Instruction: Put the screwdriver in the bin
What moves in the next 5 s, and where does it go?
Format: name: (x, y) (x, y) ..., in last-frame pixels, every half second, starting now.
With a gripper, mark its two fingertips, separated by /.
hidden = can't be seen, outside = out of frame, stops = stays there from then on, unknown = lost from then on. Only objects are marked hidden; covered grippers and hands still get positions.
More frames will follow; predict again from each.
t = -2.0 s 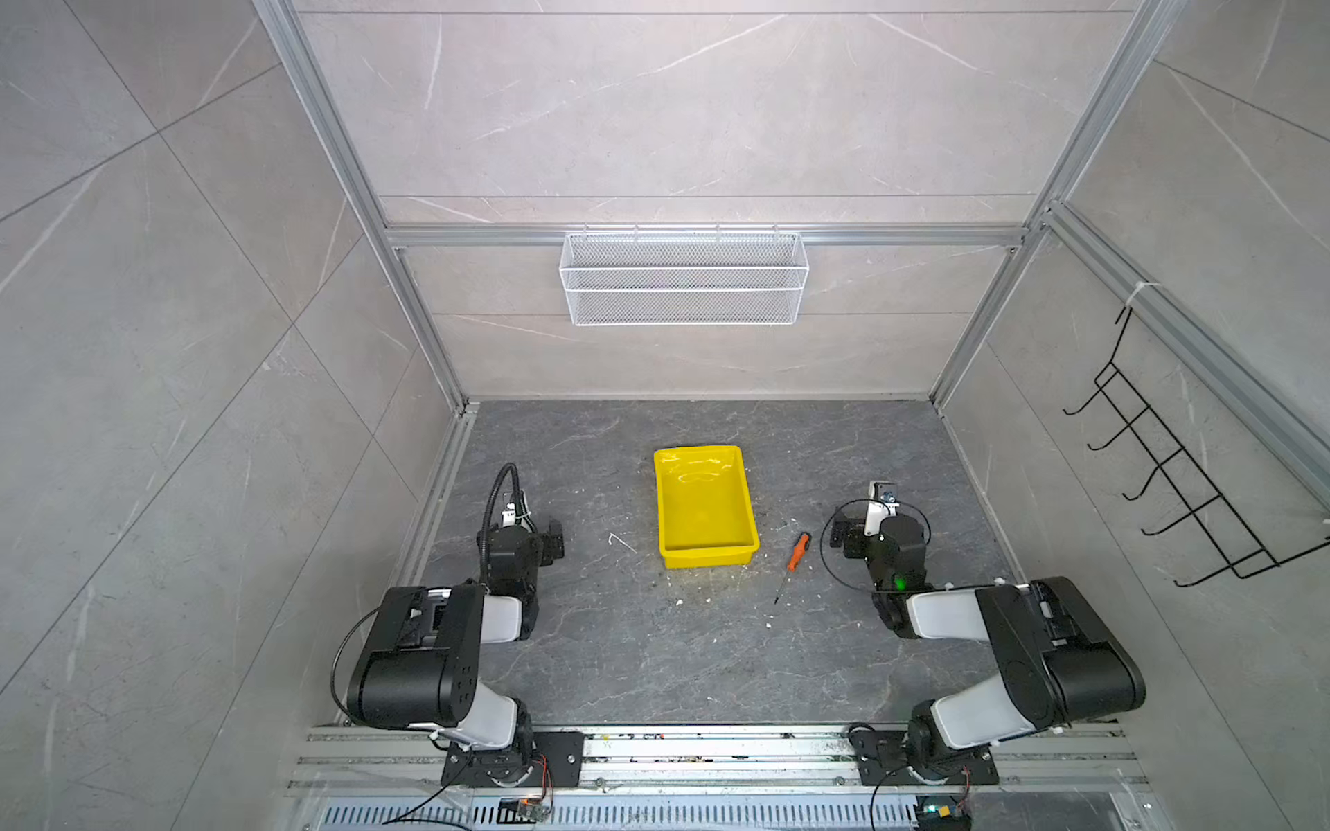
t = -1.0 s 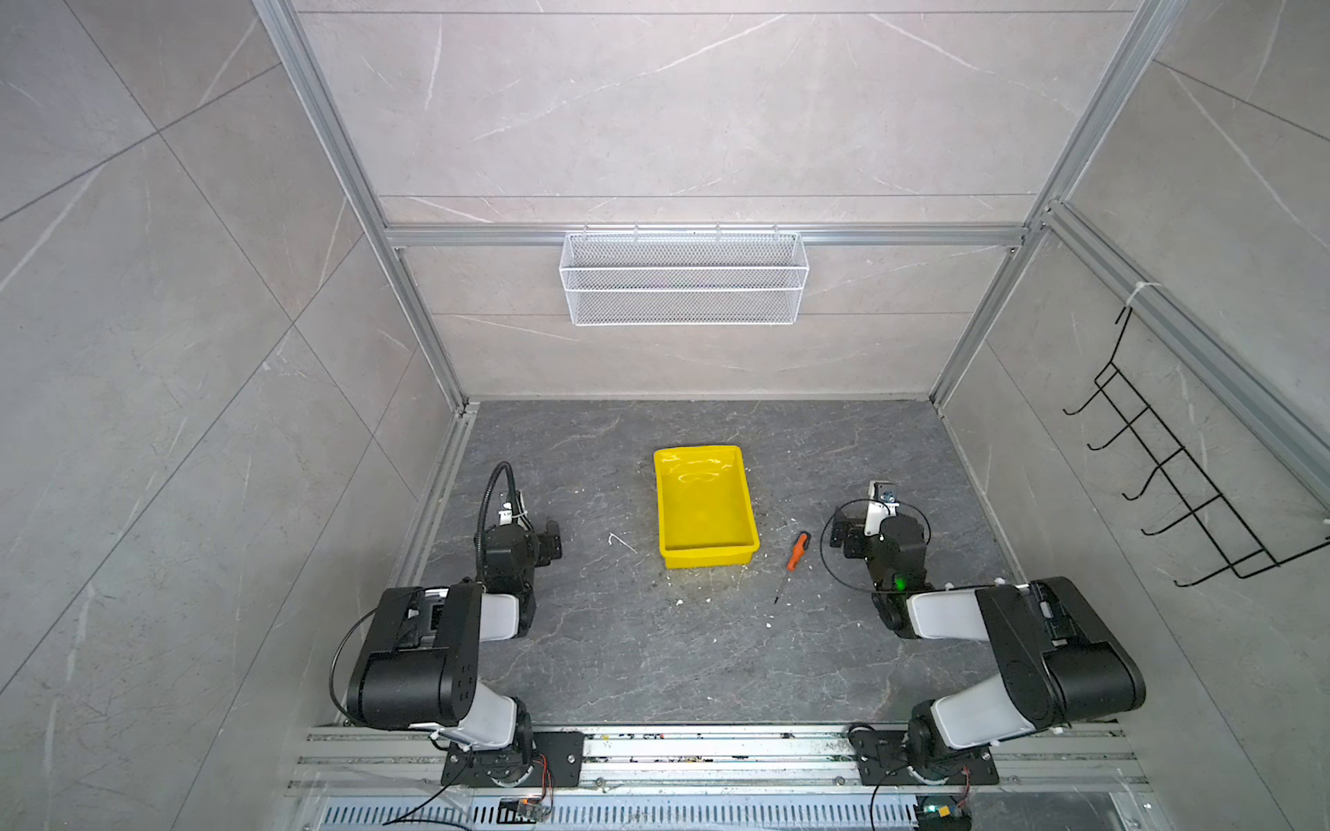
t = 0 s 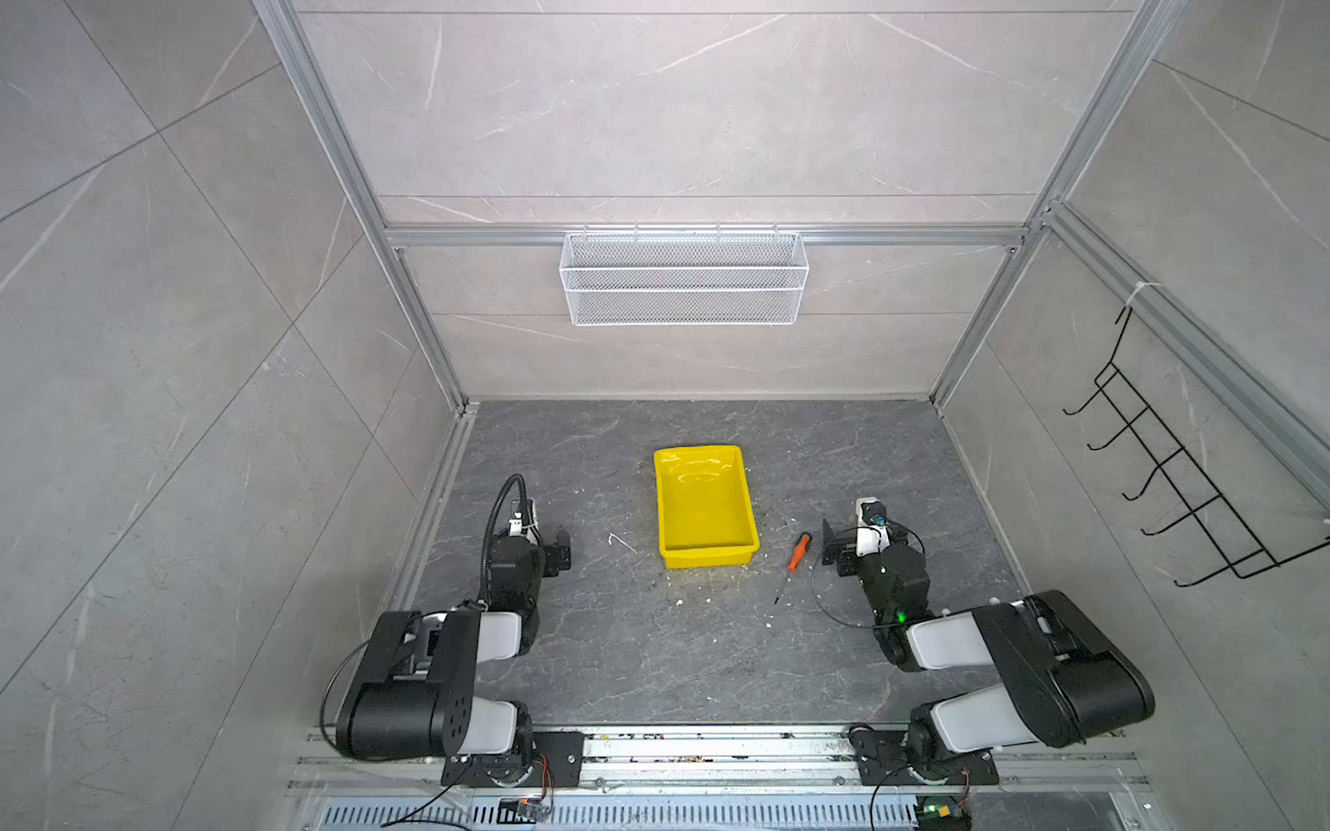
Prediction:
orange-handled screwdriver: (794, 563) (794, 563) (794, 563) (794, 563) (794, 563) (794, 563) (791, 563) (792, 565) (831, 594) (790, 511) (727, 504)
left gripper: (495, 536)/(563, 534) (484, 490)/(549, 490) (492, 531)/(546, 529) (500, 569)/(546, 565) (519, 569)/(561, 569) (519, 566)/(561, 565) (515, 564)/(560, 562) (501, 567)/(547, 565) (509, 575)/(553, 578) (532, 569)/(578, 571) (534, 567)/(579, 568)
right gripper: (827, 528)/(898, 530) (887, 488)/(954, 499) (876, 518)/(930, 523) (861, 546)/(903, 547) (802, 540)/(829, 555) (796, 534)/(822, 547) (795, 537)/(813, 548) (798, 540)/(813, 551) (831, 567)/(846, 573) (787, 486)/(802, 490) (723, 479)/(738, 483)

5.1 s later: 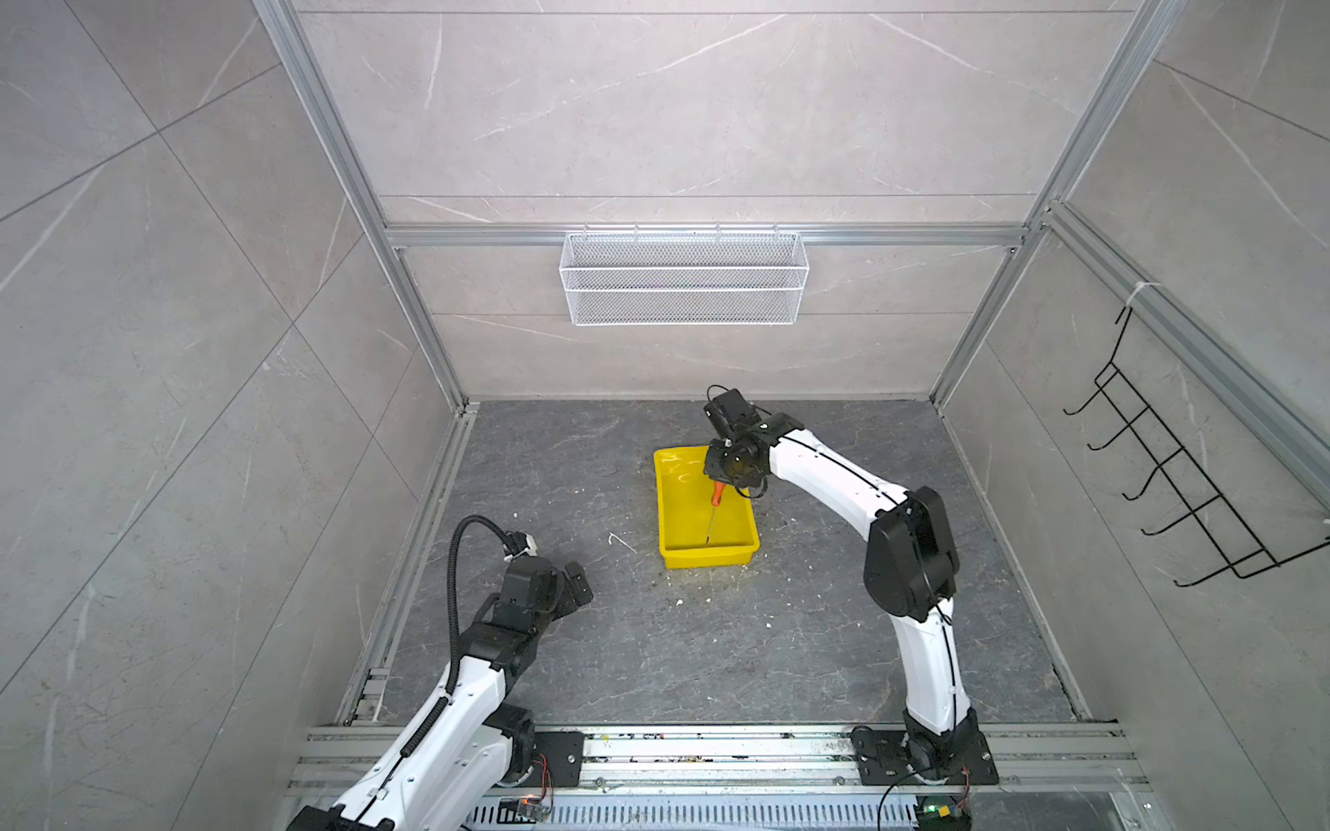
orange-handled screwdriver: (715, 503) (682, 509) stops
left gripper: (534, 567)/(580, 567) (534, 567)/(580, 567) (534, 567)/(580, 567) (534, 567)/(580, 567) (534, 566)/(580, 567) (534, 566)/(581, 567) (534, 565)/(582, 567) (533, 564)/(582, 567) (520, 551)/(580, 548) (501, 536)/(578, 527) (503, 544)/(576, 541)
right gripper: (711, 478)/(725, 482) (678, 484)/(692, 488) (679, 489)/(701, 493) (686, 461)/(734, 470) (742, 479)/(799, 482) (799, 495)/(869, 498) (833, 508)/(909, 509) (834, 519)/(906, 519) stops

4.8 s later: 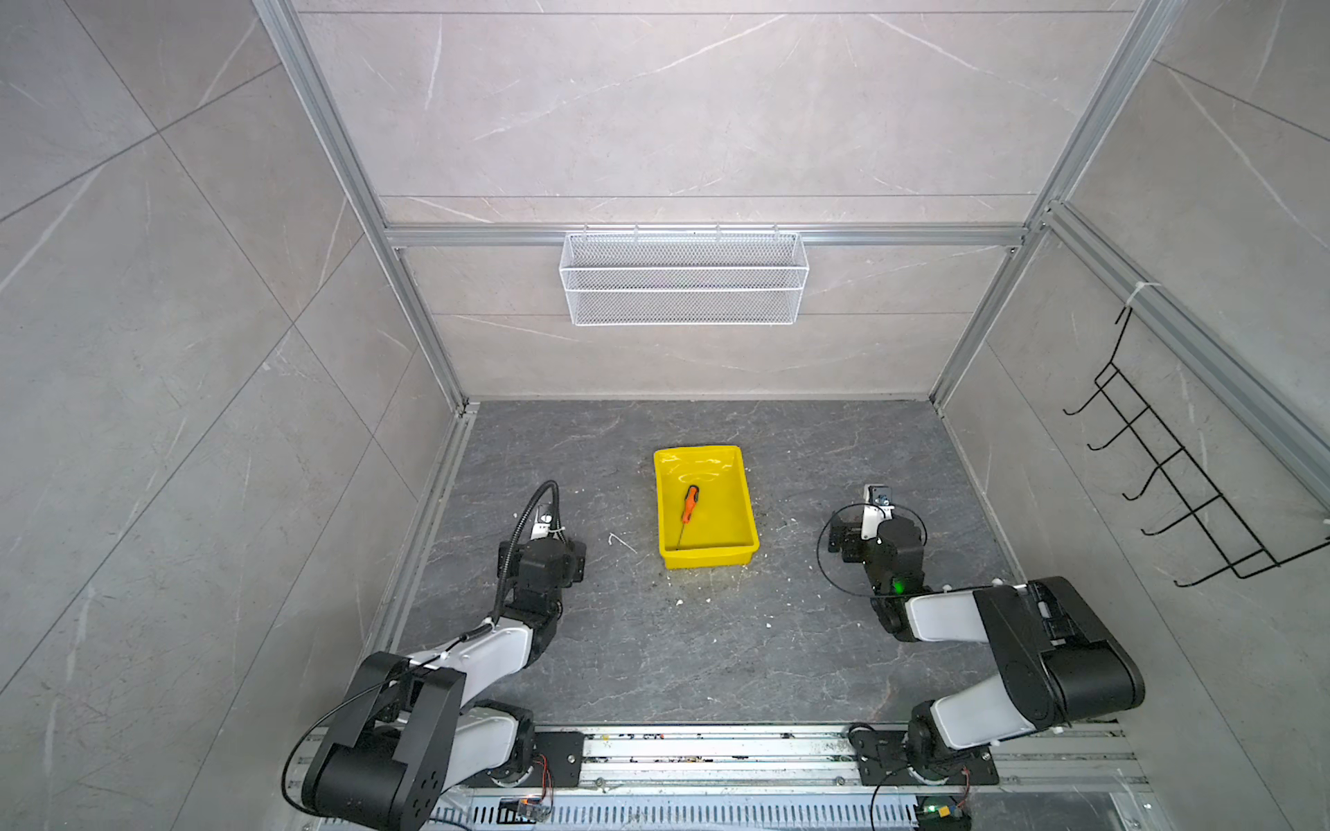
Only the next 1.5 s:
left gripper: (505, 548)/(580, 546) (499, 534)/(569, 530) (478, 540)/(549, 532) (480, 532)/(553, 524)

